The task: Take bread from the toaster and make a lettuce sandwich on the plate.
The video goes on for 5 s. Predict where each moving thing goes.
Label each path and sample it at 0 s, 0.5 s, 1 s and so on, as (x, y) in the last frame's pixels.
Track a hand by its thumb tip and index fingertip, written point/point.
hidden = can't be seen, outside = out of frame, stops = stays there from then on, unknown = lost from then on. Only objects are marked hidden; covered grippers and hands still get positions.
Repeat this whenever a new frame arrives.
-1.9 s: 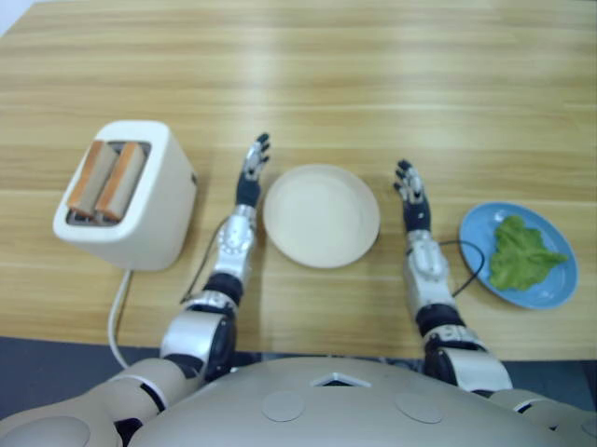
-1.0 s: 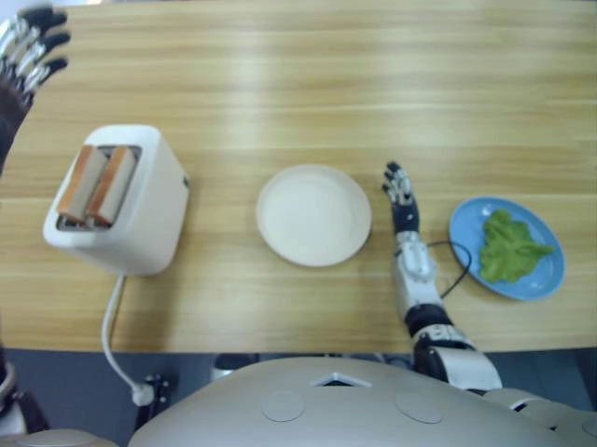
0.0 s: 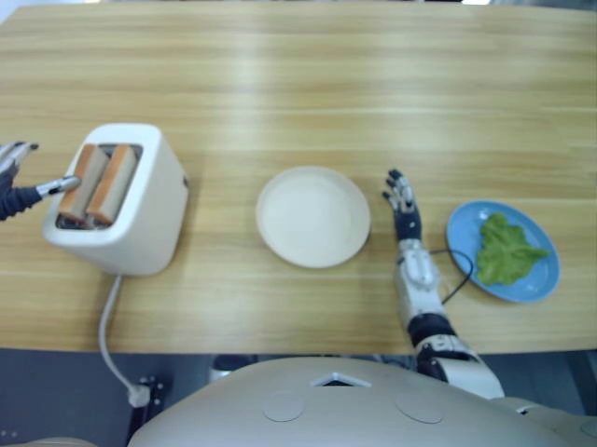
bread slice: (90, 191) (90, 191) (90, 191) (123, 185) (205, 167) (288, 149) (331, 159) (317, 210) (310, 221) stops
left robot hand: (79, 181)/(37, 145) (91, 189)/(57, 154) (90, 193)/(69, 164) (113, 185)/(102, 164) (187, 164)/(178, 145) (261, 142)/(255, 126) (303, 147)/(299, 133) (298, 191)/(295, 179) (313, 194)/(307, 162) (311, 176)/(307, 117) (241, 183)/(249, 131)
right robot hand: (401, 191)/(394, 171) (404, 192)/(396, 173) (405, 194)/(397, 174) (405, 195)/(400, 175) (402, 198)/(408, 174) (400, 200)/(415, 174) (400, 201)/(421, 173) (404, 200)/(425, 174) (406, 199)/(425, 174) (415, 197)/(426, 170) (428, 192)/(450, 142)

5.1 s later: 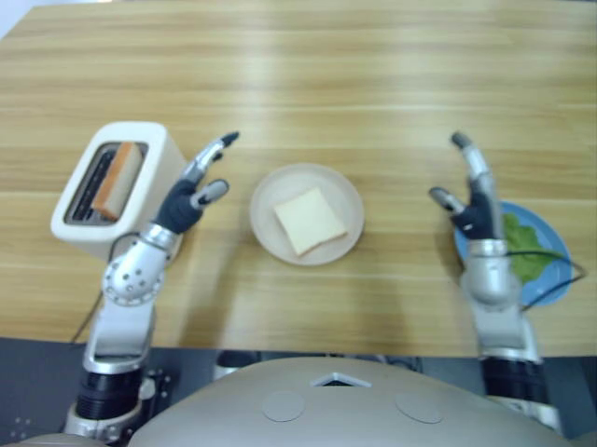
green lettuce leaf: (516, 251) (517, 252) (523, 249) (504, 212) (485, 176) (382, 166) (340, 193) (311, 215) stops
blue plate: (512, 252) (514, 253) (519, 250) (521, 248) stops
left robot hand: (227, 184)/(238, 134) (235, 202)/(247, 170) (242, 210)/(248, 179) (245, 211)/(251, 180) (249, 212)/(253, 182) (252, 210)/(256, 180) (253, 210)/(257, 182) (255, 211)/(258, 184) (256, 214)/(259, 187) (230, 201)/(237, 150) (197, 185)/(208, 103)
right robot hand: (431, 191)/(454, 136) (499, 234)/(533, 185) (516, 277)/(545, 244) (507, 236)/(523, 203) (498, 195)/(502, 163) (395, 179)/(393, 150) (353, 202)/(348, 178) (324, 222)/(317, 200) (324, 215)/(319, 192) (345, 208)/(347, 178) (371, 202)/(381, 164)

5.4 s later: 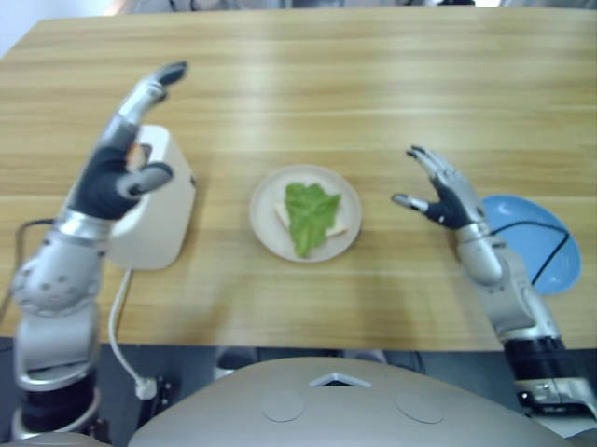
bread slice: (126, 189) (123, 189) (123, 189) (122, 191) (116, 173) (114, 110) (252, 119) (309, 180) (315, 195) (317, 204) (319, 212)
left robot hand: (171, 171)/(186, 65) (128, 176)/(87, 124) (133, 193)/(91, 151) (123, 195)/(97, 166) (110, 173)/(95, 154) (86, 97)/(73, 83) (224, 98)/(220, 83) (294, 154)/(290, 145) (296, 171)/(291, 165) (301, 181)/(296, 173) (306, 191)/(300, 181)
right robot hand: (393, 197)/(409, 152) (391, 210)/(406, 168) (392, 213)/(407, 171) (392, 216)/(407, 174) (390, 218)/(405, 176) (384, 218)/(400, 177) (408, 198)/(429, 159) (440, 186)/(464, 149) (429, 193)/(451, 155) (378, 220)/(387, 177) (326, 248)/(324, 199)

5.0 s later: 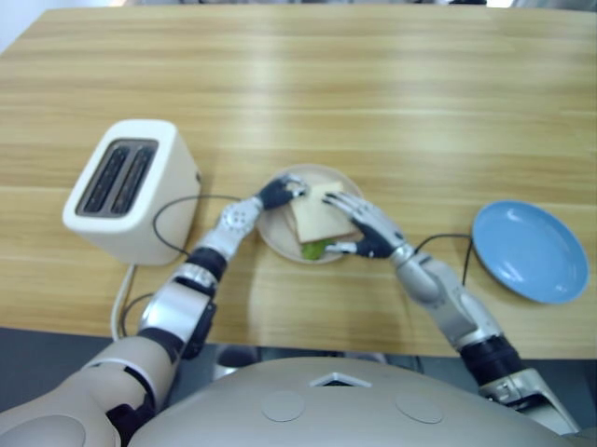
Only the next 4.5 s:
bread slice: (317, 221) (306, 221) (296, 222) (291, 223) (297, 224) (301, 223) (302, 221) (305, 200) (313, 176) (315, 172)
bread slice: (319, 212) (306, 214) (296, 215) (291, 217) (297, 219) (302, 219) (302, 217) (305, 196) (312, 172) (313, 169)
green lettuce leaf: (317, 219) (305, 220) (295, 220) (290, 222) (295, 224) (299, 224) (300, 222) (303, 202) (310, 179) (312, 175)
beige plate: (311, 214) (303, 215) (294, 216) (289, 218) (293, 218) (298, 217) (299, 214) (304, 194) (315, 170) (317, 167)
blue plate: (530, 251) (523, 247) (513, 243) (507, 243) (517, 249) (526, 252) (524, 249) (520, 246) (525, 249) (525, 247)
left robot hand: (306, 191)/(300, 181) (298, 190)/(292, 180) (286, 168)/(279, 150) (255, 129)/(244, 88) (239, 138)/(232, 94) (239, 202)/(243, 177) (238, 257)/(245, 245) (260, 240)/(264, 228) (279, 200)/(267, 182) (204, 152)/(221, 132)
right robot hand: (326, 248)/(324, 199) (313, 264)/(306, 213) (303, 272)/(293, 220) (300, 276)/(288, 224) (342, 257)/(320, 178) (380, 262)/(357, 191) (349, 296)/(341, 280) (320, 264)/(313, 249) (338, 221)/(335, 206) (452, 160)/(425, 137)

